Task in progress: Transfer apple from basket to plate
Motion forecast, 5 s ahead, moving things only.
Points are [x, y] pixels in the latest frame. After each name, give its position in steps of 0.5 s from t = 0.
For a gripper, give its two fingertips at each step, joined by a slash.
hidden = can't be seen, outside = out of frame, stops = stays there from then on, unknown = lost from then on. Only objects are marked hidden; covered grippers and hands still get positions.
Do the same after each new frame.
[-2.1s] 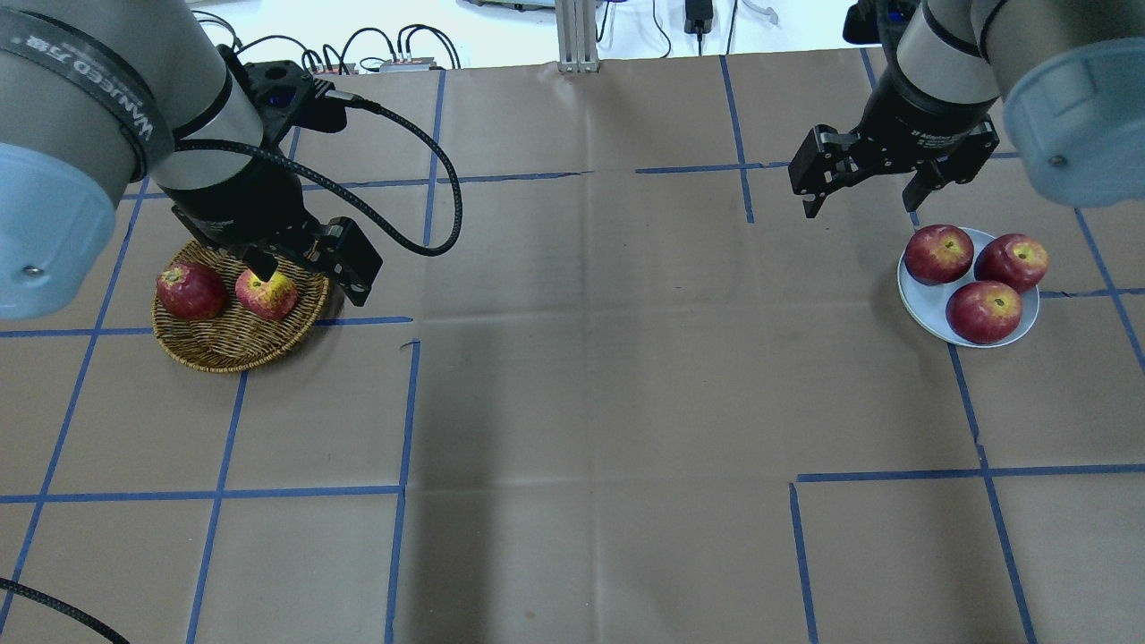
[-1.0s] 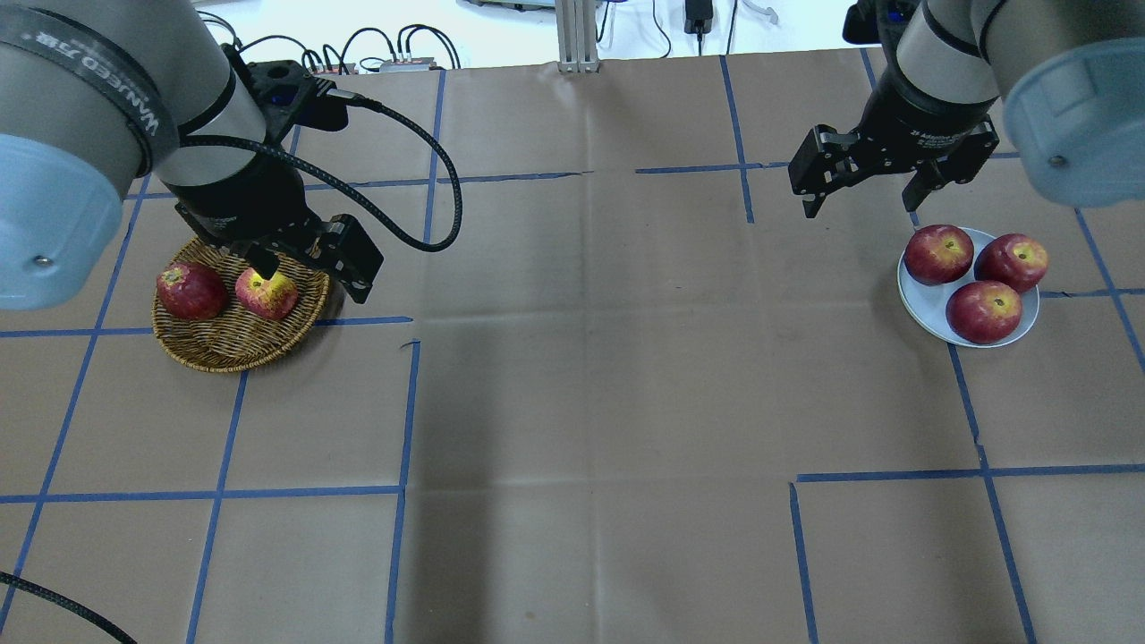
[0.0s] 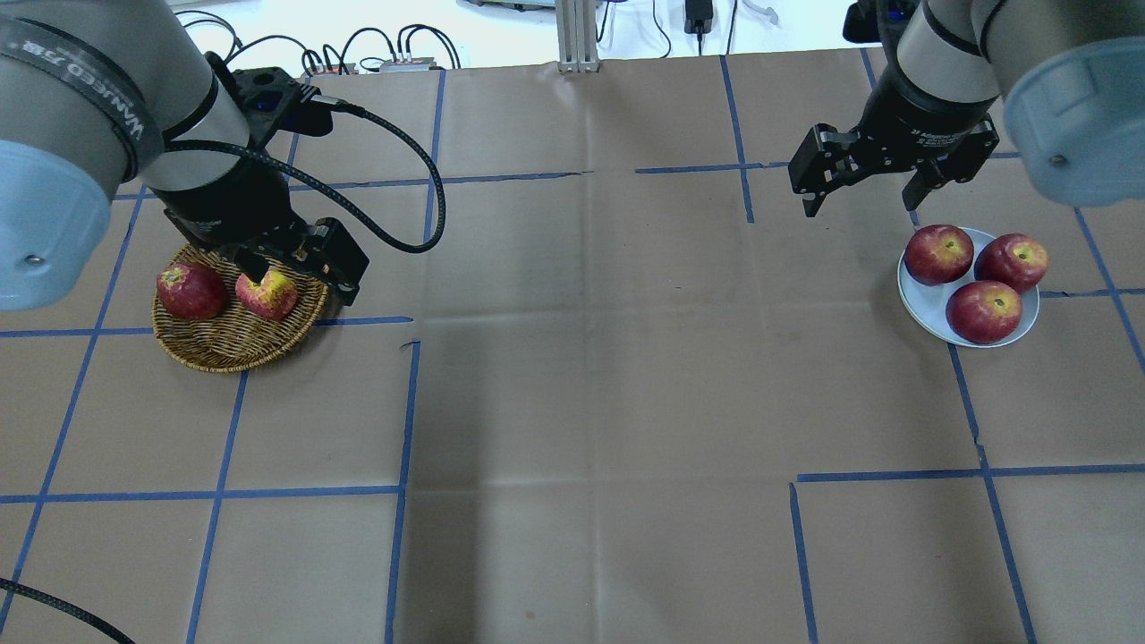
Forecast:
red-yellow apple: [267, 292] [267, 292] [267, 292] [267, 292] [267, 292] [264, 282] [311, 258] [439, 266] [544, 282] [575, 292] [581, 292]
robot's left gripper: [266, 274]/[349, 294] [219, 260]/[293, 276] [208, 257]/[264, 280] [220, 271]/[269, 292] [239, 280]/[284, 298] [256, 282]/[283, 293] [296, 251]/[327, 262] [419, 257]/[454, 261] [524, 281]/[560, 282] [558, 291]/[593, 292] [550, 279]/[614, 280]

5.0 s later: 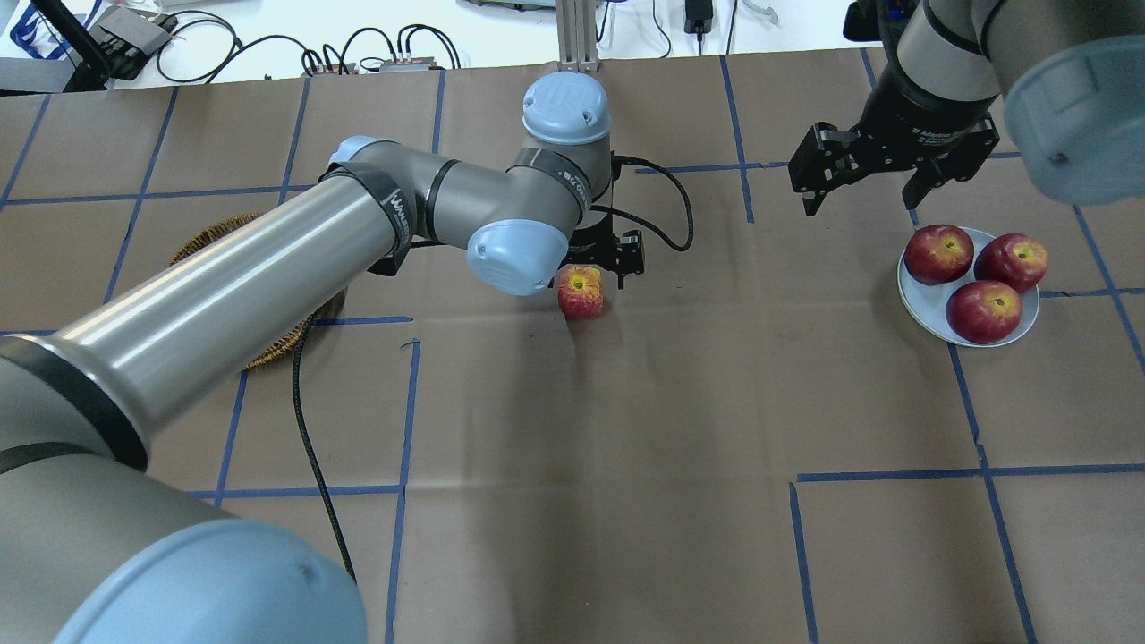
red-yellow apple: [581, 292] [581, 292] [581, 292] [581, 292] [581, 292] [581, 292] [580, 289] [642, 254] [743, 236] [848, 245] [953, 255]
robot's left gripper: [552, 281]/[615, 282] [445, 235]/[520, 242] [271, 242]/[357, 256] [171, 252]/[260, 273] [176, 255]/[264, 275] [205, 260]/[294, 282] [199, 259]/[289, 284] [196, 255]/[286, 280] [187, 244]/[279, 268] stops
robot's right gripper: [811, 207]/[903, 202] [811, 206]/[903, 202] [788, 207]/[879, 203] [638, 242]/[717, 243] [553, 289]/[621, 291] [549, 309]/[612, 310] [555, 295]/[599, 296] [591, 263]/[629, 264] [772, 223]/[814, 220] [957, 236]/[997, 228] [984, 264]/[1020, 255]

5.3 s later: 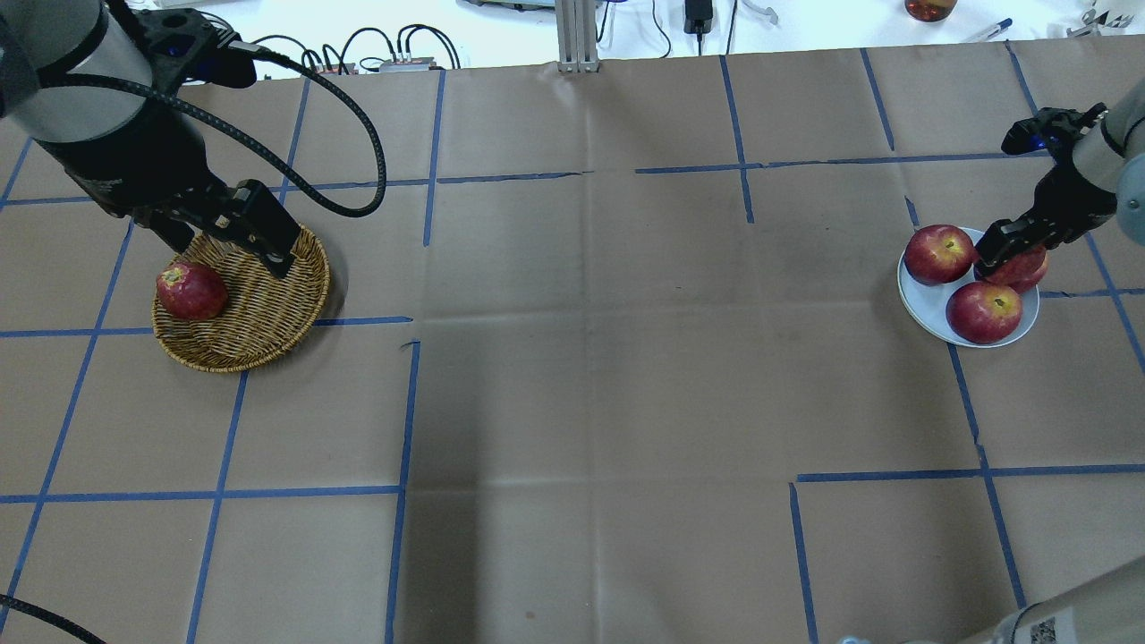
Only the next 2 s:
robot's right gripper: [984, 267]/[1020, 258] [989, 248]/[1052, 232] [993, 191]/[1067, 176] [885, 196]/[977, 191] [811, 217]/[906, 213]

